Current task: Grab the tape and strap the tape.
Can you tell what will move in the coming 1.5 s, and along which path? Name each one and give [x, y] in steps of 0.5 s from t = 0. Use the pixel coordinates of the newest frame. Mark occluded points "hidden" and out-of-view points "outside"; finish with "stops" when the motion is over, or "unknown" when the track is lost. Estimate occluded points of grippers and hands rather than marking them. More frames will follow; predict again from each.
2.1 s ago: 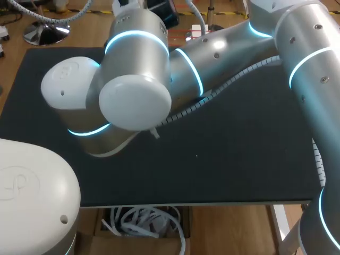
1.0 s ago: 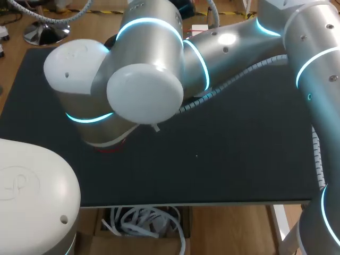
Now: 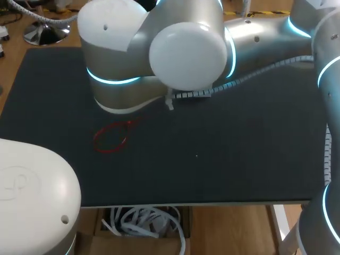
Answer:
robot's left gripper: outside [114, 11] [81, 56] [46, 81]

